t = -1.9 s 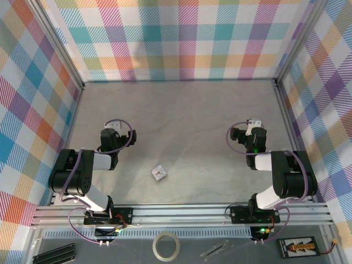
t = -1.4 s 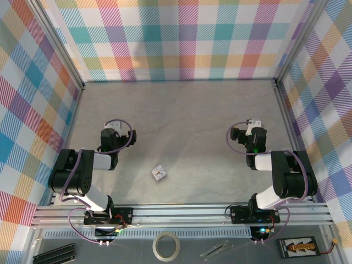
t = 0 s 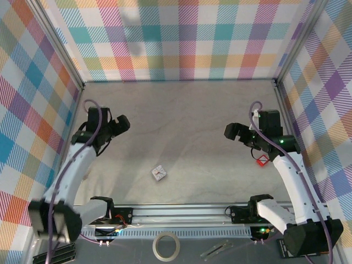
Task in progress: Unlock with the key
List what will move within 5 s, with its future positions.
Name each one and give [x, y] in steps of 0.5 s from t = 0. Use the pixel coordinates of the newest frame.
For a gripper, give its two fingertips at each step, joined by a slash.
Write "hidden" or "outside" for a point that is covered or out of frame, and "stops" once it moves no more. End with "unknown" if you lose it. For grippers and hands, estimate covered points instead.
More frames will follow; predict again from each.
small silver key: hidden hidden [116, 126] [116, 126] [144, 119] [162, 122] [168, 125] [172, 126] [172, 125] [170, 123] [169, 122]
robot's left gripper: [106, 132]/[124, 122] [105, 135]/[113, 127] [109, 129]/[115, 122] [112, 127]/[113, 126] [135, 124]/[135, 123] [157, 125]/[157, 125] [165, 126]/[165, 126] [167, 127]/[167, 127] [165, 133]/[169, 129] [164, 131]/[168, 126] [168, 125]/[169, 123]
robot's right gripper: [227, 132]/[245, 138] [220, 139]/[237, 144] [215, 141]/[232, 145] [212, 139]/[228, 144] [186, 131]/[199, 138] [171, 119]/[180, 127] [168, 124]/[174, 128] [170, 124]/[173, 126] [172, 126]/[172, 126] [169, 121]/[169, 121] [169, 121]/[169, 121]

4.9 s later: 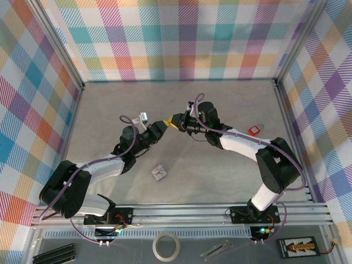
small silver key: [169, 122] [168, 122] [166, 128] [164, 131] [162, 132] [161, 133] [169, 134] [186, 129] [190, 126] [188, 125] [184, 124]
red padlock with silver shackle: [256, 130] [256, 130] [256, 130] [256, 130] [256, 130] [255, 130] [247, 131] [214, 118] [204, 114] [198, 115] [193, 117]
robot's left gripper: [167, 126]/[169, 123] [168, 125]/[168, 124] [165, 128]/[165, 128] [161, 131]/[161, 131] [160, 132]/[161, 132] [159, 134]/[159, 133] [164, 135]/[164, 135] [185, 127]/[185, 127] [186, 125]/[187, 125] [185, 126]/[185, 126] [181, 124]/[182, 124]
robot's right gripper: [169, 121]/[169, 121] [169, 120]/[170, 122] [244, 110]/[257, 120] [246, 121]/[257, 130] [248, 126]/[260, 134] [250, 128]/[259, 135] [247, 132]/[251, 136] [205, 108]/[208, 113] [202, 110]/[204, 115] [195, 111]/[197, 116] [190, 114]/[192, 119]

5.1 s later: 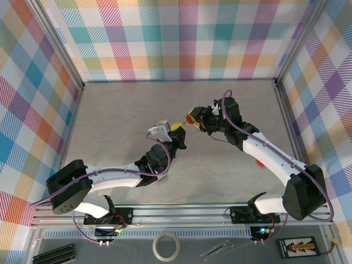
small silver key: [183, 123] [183, 124] [182, 123] [183, 123] [183, 122] [184, 120] [185, 126] [185, 131] [185, 135] stops
red padlock with silver shackle: [192, 118] [190, 118] [189, 117] [190, 117] [189, 113] [190, 111] [189, 114] [188, 118] [188, 121] stops
robot's left gripper: [181, 124]/[181, 124] [180, 125]/[181, 125] [180, 124]/[180, 124] [182, 125]/[182, 125] [183, 124]/[183, 124] [185, 124]/[185, 124] [187, 127]/[187, 127] [187, 133]/[188, 133] [188, 137]/[188, 137] [187, 138]/[187, 138] [186, 139]/[186, 139]
robot's right gripper: [189, 115]/[192, 119] [188, 115]/[190, 119] [186, 114]/[189, 118] [187, 114]/[189, 118] [186, 111]/[188, 115] [186, 109]/[189, 113] [178, 113]/[182, 116] [182, 119]/[186, 122] [183, 123]/[189, 124] stops

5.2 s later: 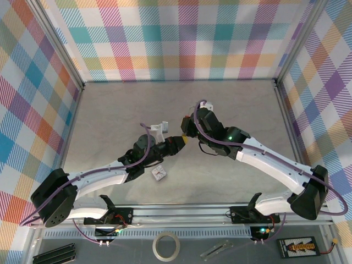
small silver key: [185, 136] [184, 135] [184, 135] [184, 135] [184, 136] [184, 137] hidden hidden hidden hidden [184, 152]
red padlock with silver shackle: [188, 120] [188, 119] [188, 119] [188, 119] [188, 121] [187, 122] [186, 122] [185, 121] [185, 128] [186, 133] [185, 140]
robot's left gripper: [186, 138]/[186, 138] [185, 136]/[185, 136] [185, 137]/[185, 137] [185, 136]/[185, 136] [184, 138]/[184, 138] [185, 138]/[185, 138] [183, 136]/[183, 136] [183, 132]/[183, 132] [186, 143]/[186, 143] [184, 146]/[184, 146] [179, 145]/[187, 152]
robot's right gripper: [185, 122]/[191, 123] [185, 121]/[191, 123] [184, 122]/[191, 124] [184, 122]/[190, 123] [184, 124]/[189, 126] [183, 126]/[189, 128] [181, 126]/[187, 128] [180, 125]/[186, 127] [182, 132]/[188, 134] [181, 135]/[187, 138] [180, 142]/[185, 144]

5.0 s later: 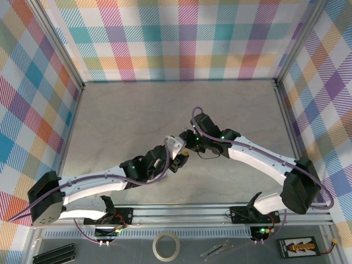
small silver key: [184, 152] [184, 162] [189, 164] [193, 169] hidden [175, 151] [175, 151] hidden hidden hidden hidden
red padlock with silver shackle: [185, 140] [185, 152] [188, 154] [189, 158] [187, 156] [184, 152] stops
robot's left gripper: [179, 145]/[187, 152] [169, 141]/[180, 149] [164, 142]/[173, 143] [178, 137]/[185, 136] [180, 147]/[185, 146] [164, 142]/[173, 138] [163, 137]/[173, 140] [177, 141]/[182, 149] [180, 148]/[182, 159] [183, 144]/[183, 157] [183, 144]/[182, 157]
robot's right gripper: [179, 142]/[185, 144] [183, 154]/[188, 156] [186, 154]/[192, 155] [188, 162]/[193, 160] [190, 160]/[190, 160] [187, 159]/[196, 155] [191, 151]/[203, 151] [194, 150]/[210, 150] [201, 153]/[217, 154] [203, 157]/[219, 159] [204, 158]/[219, 160]

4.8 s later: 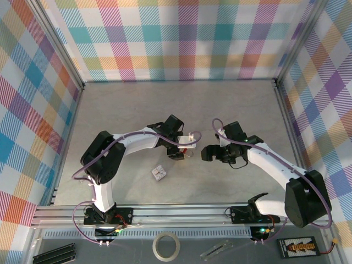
robot's left gripper: [183, 142]/[183, 156] [184, 143]/[184, 157] [185, 147]/[184, 156] [183, 149]/[184, 155] [183, 147]/[184, 154] [186, 150]/[187, 156] [187, 151]/[187, 157] [187, 150]/[188, 157] [189, 150]/[190, 156] [185, 153]/[186, 159] [189, 154]/[189, 161]
robot's right gripper: [203, 157]/[219, 159] [204, 158]/[219, 160] [204, 159]/[219, 161] [203, 155]/[217, 158] [197, 150]/[206, 155] [192, 151]/[197, 155] [193, 153]/[193, 153] [199, 151]/[199, 151] [201, 149]/[204, 151] [200, 145]/[209, 151] [195, 150]/[201, 155]

